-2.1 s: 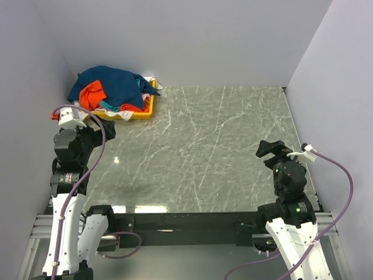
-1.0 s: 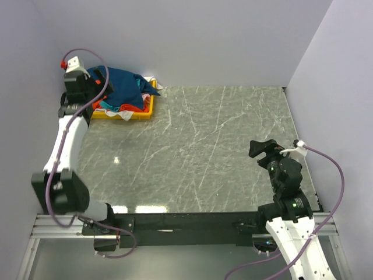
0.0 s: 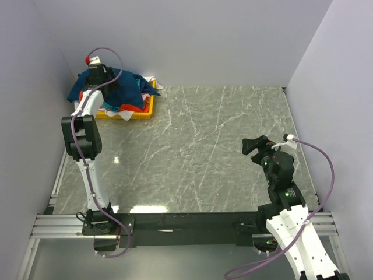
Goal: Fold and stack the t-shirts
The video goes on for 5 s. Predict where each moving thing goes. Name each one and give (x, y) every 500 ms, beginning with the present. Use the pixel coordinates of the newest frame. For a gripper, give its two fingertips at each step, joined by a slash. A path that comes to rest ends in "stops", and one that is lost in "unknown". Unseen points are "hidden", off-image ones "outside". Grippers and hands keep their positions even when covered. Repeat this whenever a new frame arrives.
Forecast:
dark blue t-shirt: (114, 86) (114, 86) (114, 86) (114, 86) (114, 86) (114, 86) (114, 86) (114, 82) (116, 73) (122, 72) (126, 82)
teal t-shirt: (118, 98) (118, 98) (118, 98) (118, 98) (118, 98) hidden hidden hidden (124, 76) (124, 82) (126, 91)
robot's left gripper: (103, 90)/(117, 84) (108, 87)/(112, 86) (111, 87)/(115, 85) (120, 89)/(123, 89) (122, 89)/(122, 89) (132, 84)/(142, 82) (130, 85)/(139, 82) (134, 85)/(134, 85) (121, 49)/(121, 49) (110, 28)/(110, 28) (106, 73)/(113, 72)

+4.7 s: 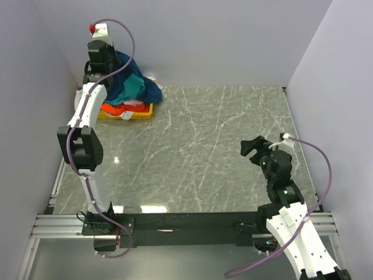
dark blue t-shirt: (125, 79) (127, 85) (126, 86) (124, 87) (124, 87) (124, 87) (124, 87) (119, 77) (117, 70) (113, 56) (114, 54)
teal t-shirt: (125, 90) (127, 93) (125, 94) (123, 95) (123, 95) (123, 95) (123, 95) (118, 89) (117, 91) (117, 96) (116, 102)
robot's left gripper: (112, 52)/(113, 52) (108, 83)/(119, 81) (111, 99)/(122, 95) (113, 97)/(123, 93) (115, 99)/(123, 95) (116, 102)/(124, 99) (119, 101)/(119, 101) (97, 39)/(97, 39) (96, 34)/(96, 34) (91, 6)/(91, 6) outside
robot's right gripper: (242, 141)/(257, 148) (242, 142)/(257, 149) (241, 142)/(256, 148) (242, 142)/(256, 149) (242, 142)/(256, 149) (241, 143)/(255, 149) (241, 142)/(255, 149) (243, 135)/(258, 142) (241, 133)/(256, 140) (241, 130)/(256, 137) (240, 130)/(256, 136)

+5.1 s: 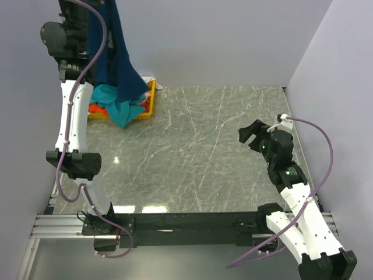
dark blue t-shirt: (115, 55) (157, 83) (182, 162) (183, 169) (183, 169) (183, 169) (183, 169) (183, 166) (191, 160) (217, 149) (204, 147)
robot's left gripper: outside outside (149, 124)/(161, 121) (131, 154)/(143, 149) (138, 165)/(150, 161) (142, 166)/(152, 162) (148, 163)/(153, 161) (147, 155)/(147, 155) (106, 136)/(106, 136) (124, 144)/(124, 144) (137, 148)/(137, 148)
robot's right gripper: (241, 129)/(256, 136) (246, 132)/(261, 139) (243, 141)/(258, 147) (217, 176)/(228, 179) (207, 187)/(219, 190) (205, 188)/(215, 190) (207, 190)/(215, 192) (214, 175)/(214, 175) (266, 138)/(266, 138) (263, 107)/(263, 107) (230, 143)/(241, 149)

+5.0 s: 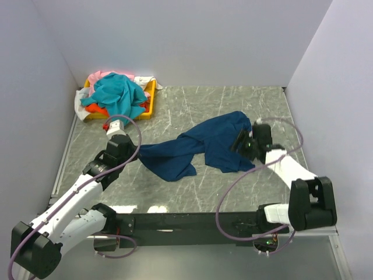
dark blue t-shirt: (203, 146) (203, 146) (203, 146) (203, 146) (203, 146) (179, 150) (199, 158) (192, 176) stops
robot's left gripper: (137, 148)/(137, 148) (139, 149)/(139, 149) (140, 149)/(140, 149) (141, 150)/(141, 150) (141, 150)/(141, 150) (118, 133)/(118, 133) (109, 125)/(109, 125) (131, 140)/(131, 140) stops
robot's right gripper: (229, 148)/(240, 154) (230, 156)/(239, 161) (234, 159)/(242, 164) (232, 161)/(239, 165) (236, 163)/(236, 163) (255, 131)/(255, 131) (251, 116)/(255, 117) (232, 145)/(243, 150) (230, 148)/(236, 151) (228, 147)/(232, 149) (228, 147)/(228, 147)

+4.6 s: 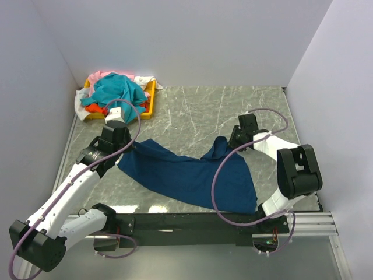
dark blue t-shirt: (192, 176) (193, 174) (193, 173) (186, 174) (186, 174) (186, 174) (186, 174) (186, 174) (186, 174) (192, 167) (199, 147)
robot's left gripper: (130, 140)/(130, 140) (129, 140)/(129, 140) (123, 135)/(123, 135) (114, 135)/(114, 135) (116, 137)/(116, 137) (117, 137)/(117, 137) (117, 138)/(117, 138) (117, 138)/(117, 138) (118, 138)/(118, 138) (116, 133)/(116, 133) (97, 110)/(97, 110)
robot's right gripper: (228, 146)/(231, 147) (229, 144)/(229, 144) (236, 139)/(236, 139) (218, 177)/(226, 179) (211, 171)/(219, 171) (202, 174)/(211, 173) (204, 174)/(211, 174) (208, 174)/(209, 174) (216, 163)/(216, 163) (247, 133)/(247, 133) (283, 110)/(283, 110)

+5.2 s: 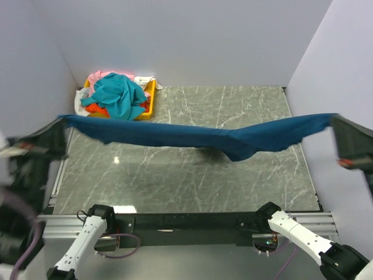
dark blue t-shirt: (201, 135) (193, 144) (190, 142) (196, 138) (200, 166) (199, 173) (196, 172) (194, 171) (194, 170) (194, 164) (195, 155)
robot's left gripper: (65, 115)/(65, 115) (84, 104)/(84, 104) (109, 115)/(109, 115) (51, 121)/(51, 121) (88, 108)/(88, 108) (118, 131)/(135, 124) (125, 142)/(142, 134) (135, 153)/(150, 145) (137, 149)/(151, 140) (138, 136)/(152, 127) (139, 129)/(153, 120)
robot's right gripper: (330, 109)/(330, 109) (315, 74)/(315, 74) (258, 76)/(258, 76) (346, 88)/(346, 88) (323, 56)/(323, 56) (241, 81)/(257, 84) (233, 116)/(247, 122) (232, 141)/(245, 149) (231, 144)/(242, 151) (231, 135)/(243, 141) (232, 119)/(244, 126)

